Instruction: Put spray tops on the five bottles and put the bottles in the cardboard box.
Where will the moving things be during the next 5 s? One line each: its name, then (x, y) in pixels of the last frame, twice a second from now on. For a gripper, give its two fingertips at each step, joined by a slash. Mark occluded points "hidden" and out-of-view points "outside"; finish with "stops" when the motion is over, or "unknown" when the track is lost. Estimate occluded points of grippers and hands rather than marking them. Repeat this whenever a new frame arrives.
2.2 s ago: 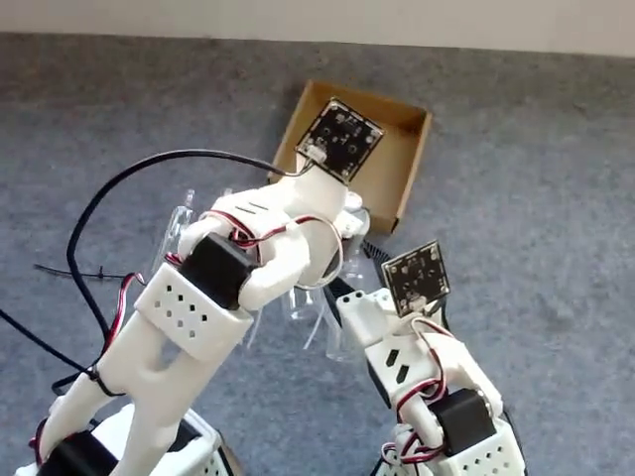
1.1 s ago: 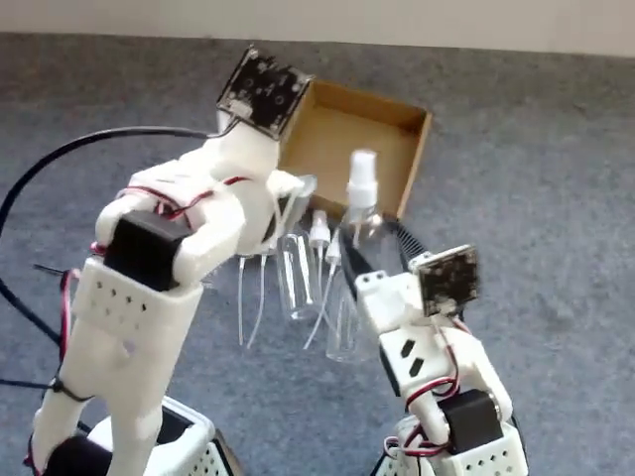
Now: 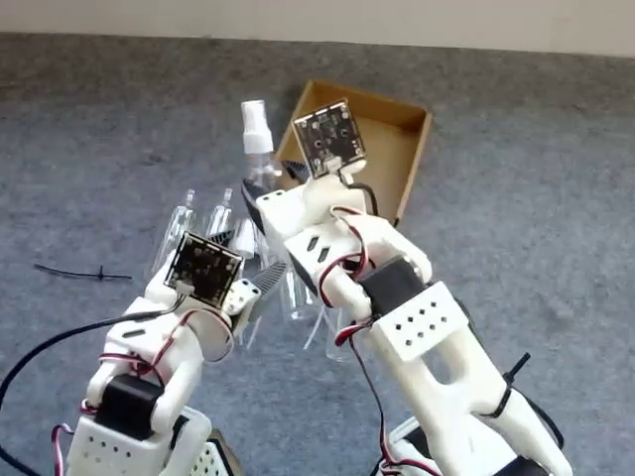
clear plastic bottle: (268, 203) (275, 226) (261, 257) (253, 284) (249, 303) stops
white spray top with tube: (261, 154) (271, 180) (168, 207) hidden hidden (130, 256) stops
clear plastic bottle: (344, 313) (344, 313) (343, 313) (342, 312) (342, 312) (342, 312) (343, 312) (369, 319) hidden hidden hidden
clear narrow-necked bottle: (173, 241) (173, 241) (159, 239) (162, 240) (170, 242) stops
left gripper: (234, 231)/(286, 264) (235, 230)/(285, 264) (234, 231)/(285, 261) (189, 222)/(244, 241) (124, 217)/(183, 222) (71, 245)/(121, 241) (77, 252)/(125, 248) (77, 252)/(125, 248) (83, 252)/(131, 248) (156, 258)/(201, 270) (156, 258)/(201, 269)
right gripper: (244, 180)/(284, 162) (252, 202)/(294, 182) (262, 213)/(288, 188) (271, 244)/(301, 219) (283, 280)/(326, 257) (316, 290)/(359, 272) (331, 297)/(371, 290) (351, 319)/(388, 307) (472, 325)/(508, 323) (484, 327)/(520, 325) (486, 319)/(521, 320)

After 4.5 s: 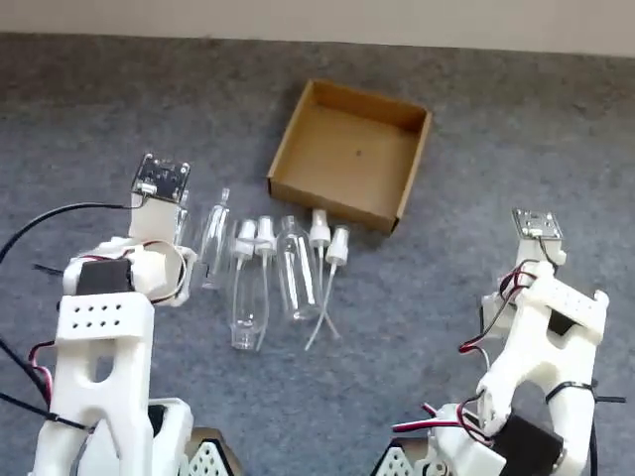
white spray top with tube: (130, 256) (130, 256) (130, 256) (130, 256) (130, 256) (130, 256) (130, 256) (130, 256) (131, 248) (133, 240) (134, 232)
left gripper: (156, 258)/(201, 270) (156, 258)/(201, 269) (156, 258)/(201, 268) (156, 258)/(201, 268) (156, 258)/(201, 268) (143, 255)/(189, 263) (81, 238)/(129, 238) (48, 236)/(97, 232) (52, 247)/(97, 244) (57, 259)/(97, 256) (62, 270)/(96, 268)
right gripper: (484, 327)/(520, 325) (486, 319)/(521, 320) (487, 312)/(523, 314) (488, 307)/(524, 309) (489, 313)/(525, 308) (489, 317)/(526, 307) (486, 313)/(524, 307) (450, 297)/(488, 286) (439, 300)/(477, 287) (427, 303)/(465, 288) (416, 306)/(453, 290)

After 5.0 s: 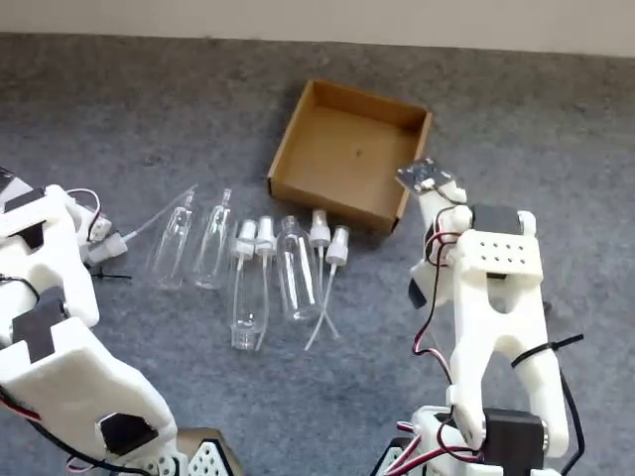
white spray top with tube: (134, 232) (138, 231) (142, 230) (145, 229) (144, 229) (143, 227) (142, 223) hidden (67, 260) stops
left gripper: (62, 270)/(96, 268) (67, 268)/(99, 267) (73, 267)/(103, 266) (79, 263)/(107, 264) (89, 250)/(118, 257) (100, 243)/(130, 255) (115, 244)/(141, 259) (65, 266)/(95, 260) (53, 276)/(104, 257) (44, 273)/(86, 269) (49, 266)/(83, 287)

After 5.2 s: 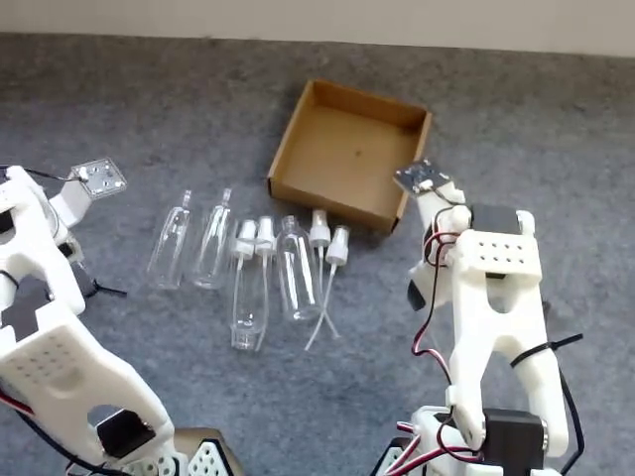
white spray top with tube: (69, 263) hidden (77, 256) (77, 257) (78, 258) (81, 259) hidden hidden hidden hidden (324, 159)
clear plastic bottle: hidden hidden hidden hidden hidden hidden hidden (355, 256) (347, 261) (337, 268) (332, 272)
left gripper: (55, 265)/(91, 294) (62, 263)/(96, 285) (80, 258)/(115, 255) (75, 248)/(118, 235) (79, 236)/(114, 257) (96, 243)/(123, 271) (77, 228)/(95, 244) (67, 192)/(89, 200) (150, 148)/(178, 156) (257, 103)/(288, 112) (317, 102)/(350, 113)
right gripper: (416, 308)/(453, 292) (416, 308)/(453, 292) (416, 308)/(453, 292) (416, 308)/(453, 292) (416, 308)/(453, 292) (416, 308)/(453, 292) (412, 312)/(449, 294) (354, 281)/(392, 259) (326, 272)/(367, 246) (310, 270)/(353, 242) (302, 272)/(344, 239)

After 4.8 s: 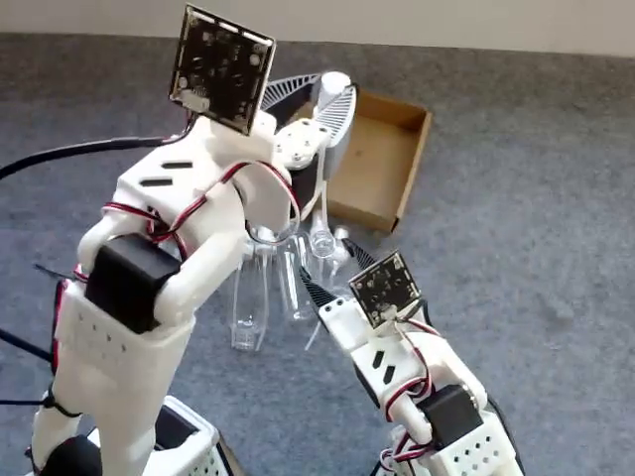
white spray top with tube: (325, 139) (321, 188) (317, 238) (320, 239) (323, 239) (325, 240) (325, 241) (326, 243) (329, 207) (326, 116) (319, 63)
clear plastic bottle: (331, 272) (332, 273) (332, 275) (333, 275) (333, 275) (333, 275) (332, 272) (331, 271) (333, 235) (329, 146) (322, 92)
left gripper: (320, 76)/(354, 86) (311, 140)/(345, 153) (301, 203)/(335, 220) (304, 202)/(343, 219) (307, 200)/(351, 218) (310, 198)/(358, 217) (287, 177)/(336, 195) (268, 174)/(319, 189) (223, 207)/(276, 217) (165, 236)/(218, 241) (159, 238)/(212, 241)
right gripper: (301, 269)/(344, 239) (304, 276)/(345, 239) (308, 283)/(345, 240) (308, 283)/(347, 241) (308, 284)/(348, 242) (309, 285)/(349, 243) (304, 272)/(347, 240) (301, 265)/(346, 239) (300, 227)/(349, 202) (297, 138)/(347, 119) (299, 81)/(340, 74)

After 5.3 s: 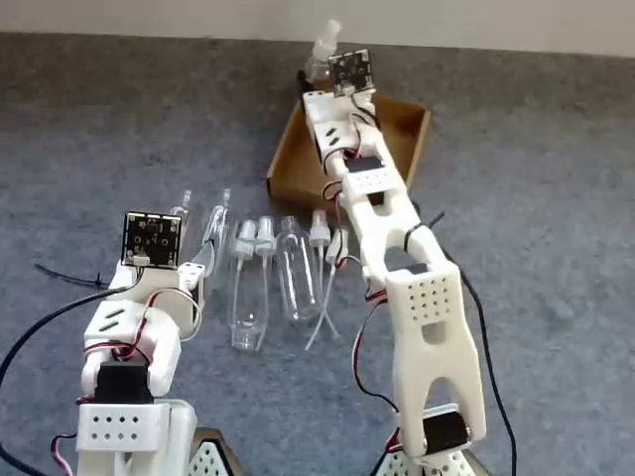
white spray top with tube: (321, 63) (327, 67) (337, 66) (342, 65) (341, 65) hidden hidden (337, 70) stops
clear plastic bottle: (323, 92) (328, 95) (333, 98) (336, 99) (336, 99) (336, 99) hidden (336, 99) stops
clear narrow-necked bottle: (213, 241) (213, 241) (213, 241) (213, 241) (213, 241) (213, 241) (213, 241) (213, 241) (213, 241) (212, 241) (199, 238)
right gripper: (301, 72)/(341, 69) (308, 74)/(347, 71) (312, 87)/(352, 80) (315, 93)/(364, 83) (316, 71)/(380, 62) (319, 67)/(385, 61) (314, 136)/(375, 124) (294, 209)/(349, 191) (275, 257)/(329, 234) (279, 300)/(323, 270) (267, 309)/(312, 278)

